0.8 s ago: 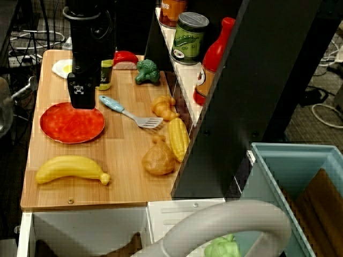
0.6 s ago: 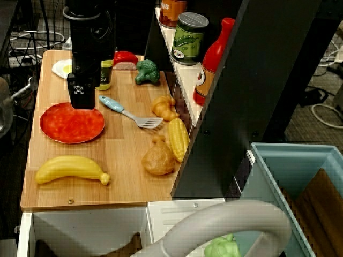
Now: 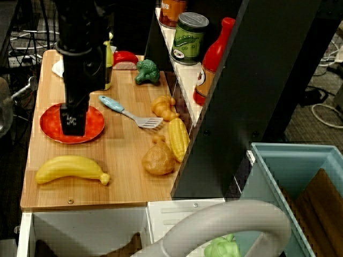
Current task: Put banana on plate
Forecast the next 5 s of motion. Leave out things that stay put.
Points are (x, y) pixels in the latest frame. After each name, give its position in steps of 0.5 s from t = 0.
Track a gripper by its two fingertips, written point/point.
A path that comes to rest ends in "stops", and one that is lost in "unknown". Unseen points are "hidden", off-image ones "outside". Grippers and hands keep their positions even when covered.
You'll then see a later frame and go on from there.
yellow banana: (72, 169) (72, 169) (72, 169) (72, 169) (72, 169) (72, 169) (72, 169) (71, 166) (69, 162) (73, 145) (82, 118)
black robot gripper: (74, 134)/(79, 111) (70, 160)/(74, 136) (65, 169)/(69, 145) (59, 156)/(63, 133) (63, 163)/(66, 140) (70, 169)/(71, 146) (77, 175)/(77, 153) (69, 174)/(69, 153) (61, 174)/(62, 153) (63, 156)/(65, 136) (72, 126)/(74, 108)

